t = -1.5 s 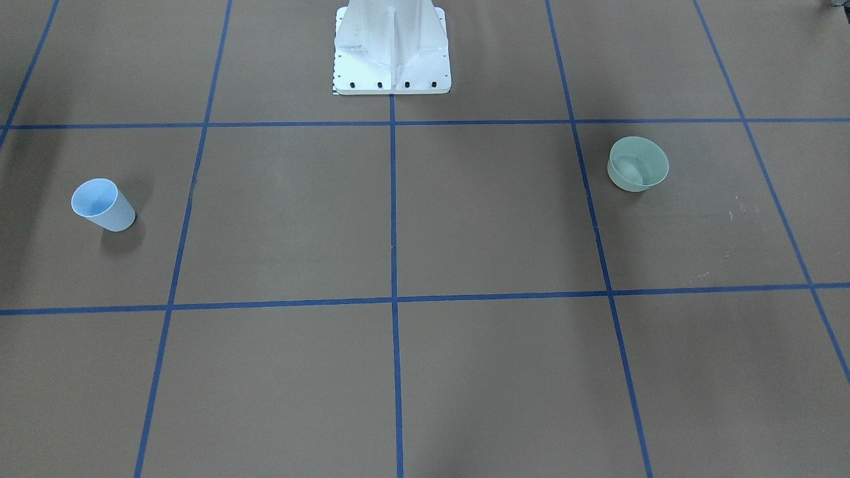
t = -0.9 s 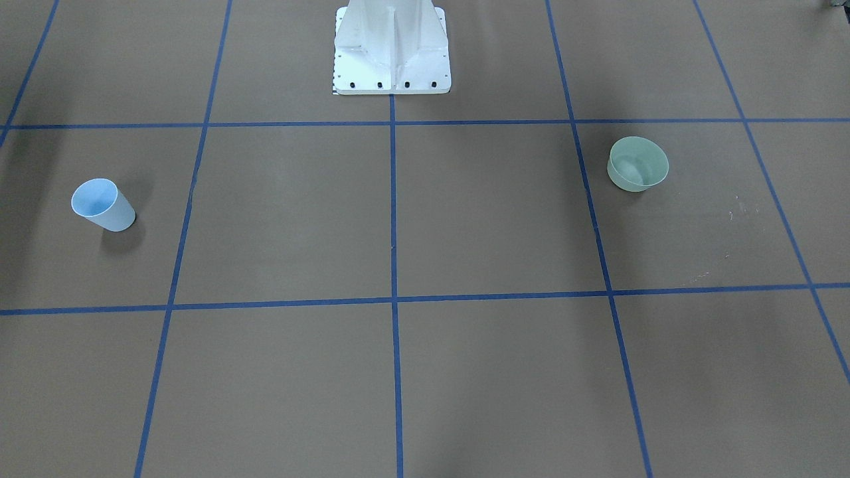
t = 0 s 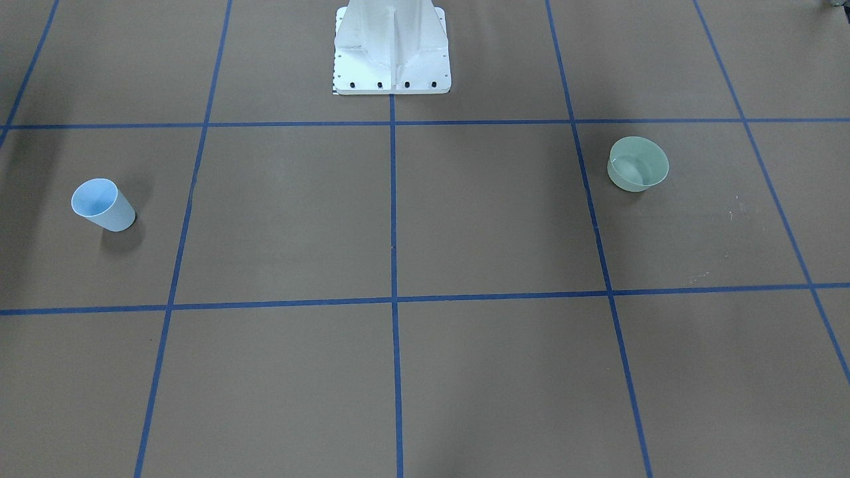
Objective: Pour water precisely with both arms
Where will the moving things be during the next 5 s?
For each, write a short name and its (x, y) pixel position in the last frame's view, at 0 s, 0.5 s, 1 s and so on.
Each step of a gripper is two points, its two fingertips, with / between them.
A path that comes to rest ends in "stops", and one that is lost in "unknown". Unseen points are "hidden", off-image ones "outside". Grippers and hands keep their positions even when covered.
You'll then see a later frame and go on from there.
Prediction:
pale green bowl: (637, 163) (637, 163) (637, 163) (636, 162) (633, 159) (630, 157) (594, 158) (536, 162) (488, 183) (445, 211) (402, 239)
robot's left gripper: outside/(844, 161) (773, 171)/(730, 168) (707, 163)/(667, 162) (691, 161)/(652, 159) (680, 162)/(646, 160) (657, 163)/(654, 163) (652, 146)/(651, 146) (584, 156)/(583, 156) (473, 182)/(472, 183) (422, 225)/(420, 226) (421, 239)/(418, 240)

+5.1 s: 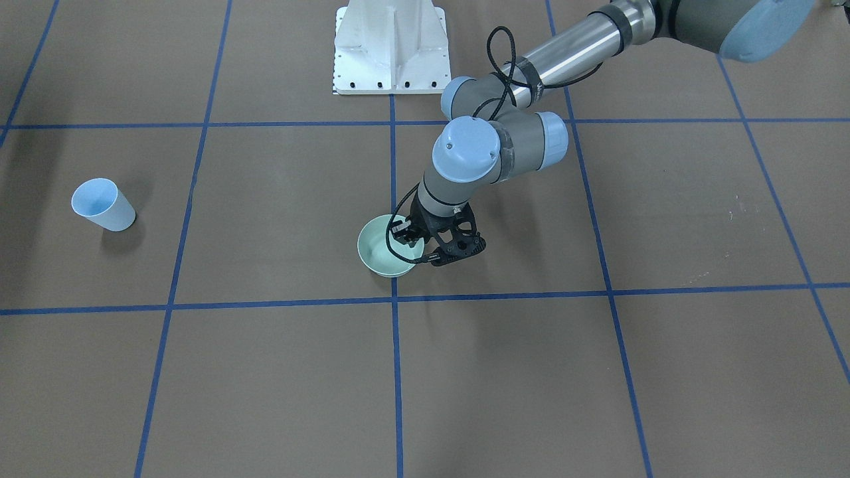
robot's left gripper: (421, 241)/(416, 243) (459, 240)/(415, 253) (546, 209)/(499, 219) (587, 194)/(542, 204) (598, 191)/(553, 202) (621, 194)/(575, 202) (663, 197)/(614, 200) stops
robot's right gripper: outside outside outside outside outside (57, 136)/(0, 123) (109, 137)/(54, 127) (135, 150)/(84, 141) (131, 168)/(82, 163) (131, 177)/(82, 173) (137, 184)/(87, 180)

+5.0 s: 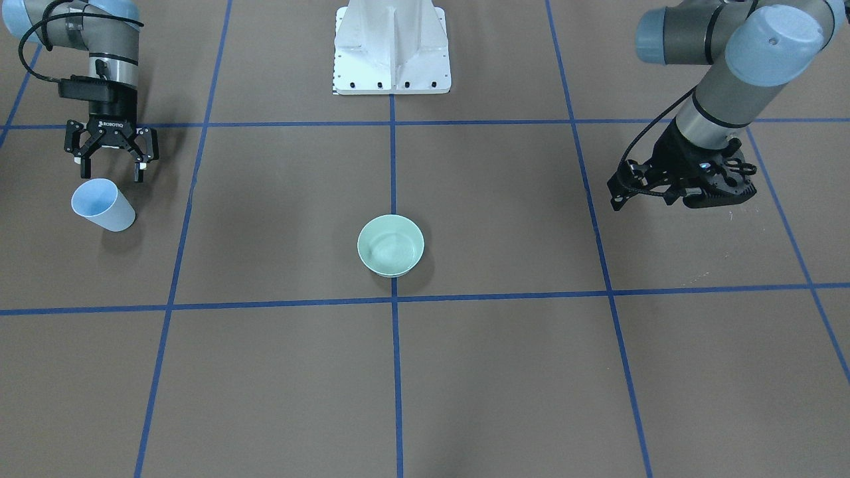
light blue cup: (104, 204) (101, 206) (99, 208) (97, 210) (94, 210) (100, 216) (125, 221) (152, 226) (185, 226) (248, 208) (292, 200)
robot's left gripper: (664, 201)/(616, 206) (663, 203)/(615, 207) (663, 205)/(615, 210) (664, 206)/(616, 211) (663, 206)/(616, 211) (662, 206)/(614, 211) (659, 205)/(611, 211) (657, 203)/(610, 209) (655, 204)/(607, 209) (661, 208)/(612, 210) (702, 222)/(650, 222)
robot's right gripper: (137, 184)/(87, 180) (132, 194)/(81, 189) (126, 209)/(75, 204) (131, 215)/(80, 210) (122, 220)/(70, 215) (130, 235)/(82, 230) (114, 246)/(74, 244) (138, 255)/(93, 260) (224, 244)/(179, 259) (306, 208)/(270, 230) (357, 188)/(326, 211)

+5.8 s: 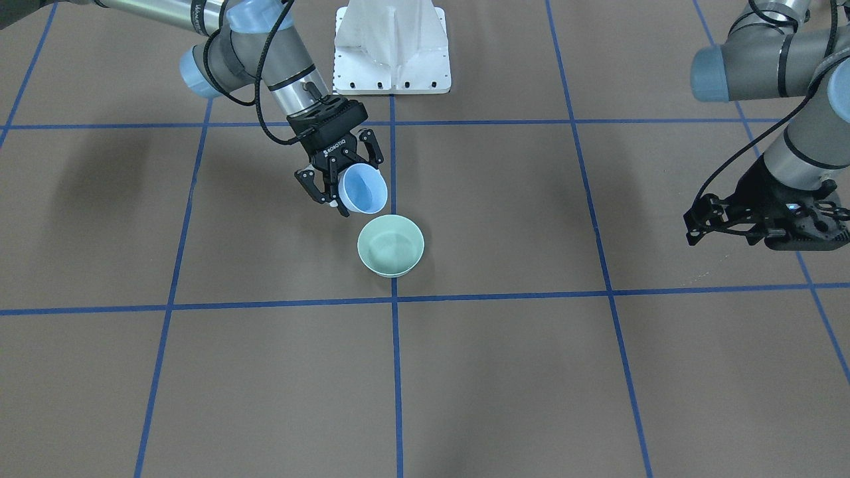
light blue cup: (361, 189) (362, 196) (363, 203) (365, 210) (370, 214) (373, 218) (370, 218) (369, 218) (368, 219) (290, 214) (168, 207)
robot's right gripper: (375, 196)/(347, 217) (364, 201)/(336, 222) (366, 205)/(339, 226) (367, 205)/(342, 226) (366, 207)/(342, 228) (371, 212)/(348, 232) (368, 211)/(345, 231) (386, 214)/(362, 235) (389, 221)/(361, 244) (360, 217)/(325, 241) (253, 223)/(211, 244)

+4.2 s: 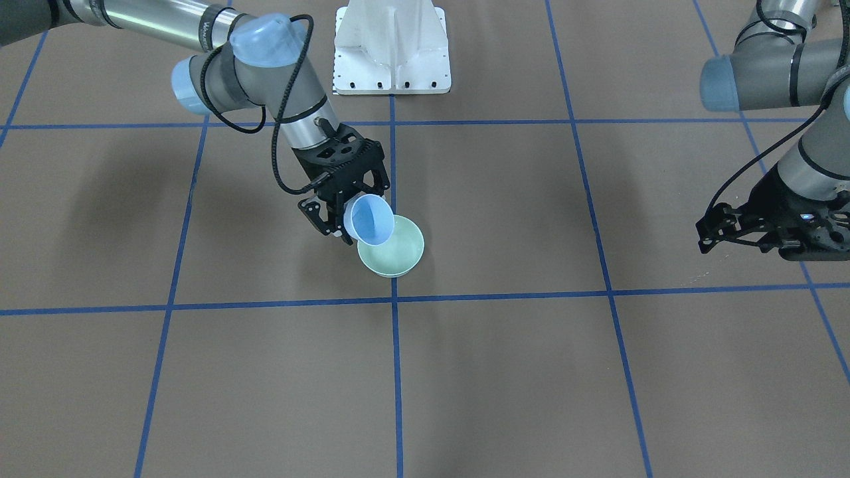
light blue cup: (368, 219) (245, 212) (123, 204) (33, 198) (18, 194) (3, 190) (25, 174) (40, 171) (51, 170) (54, 171) (58, 172)
robot's left gripper: (759, 247)/(704, 247) (757, 246)/(702, 246) (753, 241)/(698, 242) (747, 237)/(694, 240) (731, 229)/(678, 233) stops
robot's right gripper: (382, 219)/(352, 243) (332, 218)/(294, 242) (191, 222)/(147, 240) (38, 219)/outside outside (21, 204)/outside (57, 185)/(18, 201) (80, 181)/(44, 198) (88, 180)/(53, 197) (93, 183)/(59, 200) (94, 183)/(60, 200)

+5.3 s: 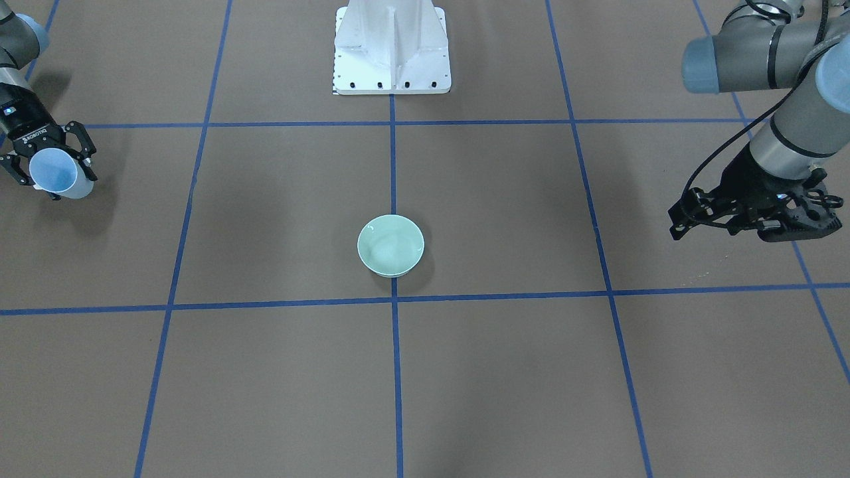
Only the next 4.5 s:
light blue cup: (60, 173) (59, 171) (68, 178) (74, 183) stops
robot's left gripper: (727, 230)/(675, 234) (727, 230)/(675, 234) (727, 231)/(675, 235) (727, 231)/(675, 235) (726, 231)/(674, 235) (726, 230)/(674, 234) (724, 230)/(672, 234) (684, 232)/(633, 235) (536, 201)/(487, 204) (454, 205)/(408, 209)
robot's right gripper: (93, 182)/(60, 199) (92, 181)/(58, 198) (94, 177)/(53, 198) (93, 173)/(48, 196) (86, 164)/(39, 189) (64, 147)/(14, 174) (1, 174)/outside outside outside outside

